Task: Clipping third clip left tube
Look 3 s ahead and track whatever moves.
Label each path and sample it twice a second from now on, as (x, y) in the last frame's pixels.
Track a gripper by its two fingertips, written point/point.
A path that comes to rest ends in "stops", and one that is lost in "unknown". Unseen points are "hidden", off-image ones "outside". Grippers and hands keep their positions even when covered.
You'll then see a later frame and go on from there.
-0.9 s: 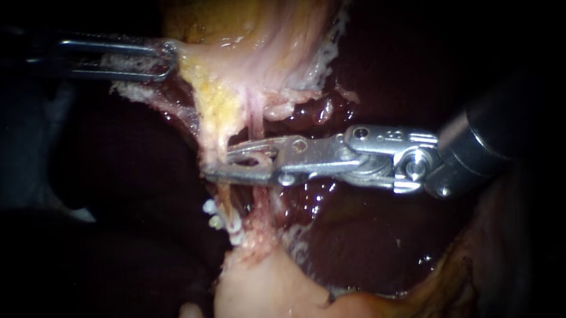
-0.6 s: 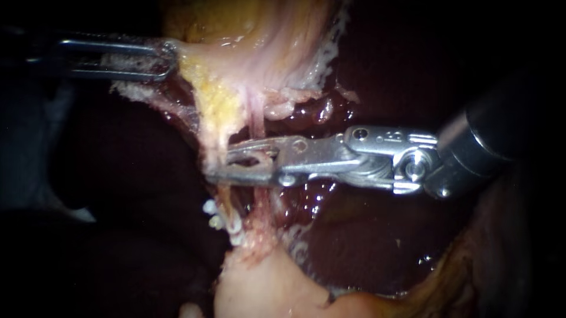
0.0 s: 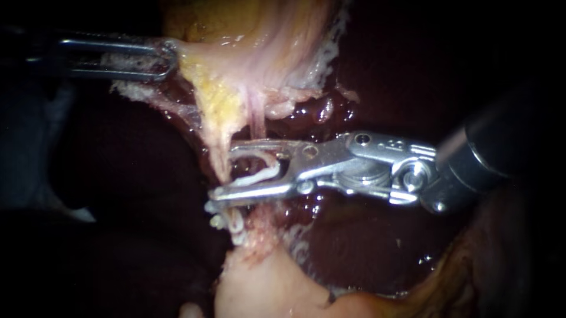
white surgical clip: (248, 170) (224, 182) (201, 182) (196, 161) (204, 161) (208, 164) (203, 166)
right gripper: (208, 148)/(210, 196) (193, 160)/(185, 210) (171, 163)/(163, 209) (166, 141)/(155, 185) (170, 142)/(161, 188) (170, 152)/(165, 186) (163, 161)/(162, 176)

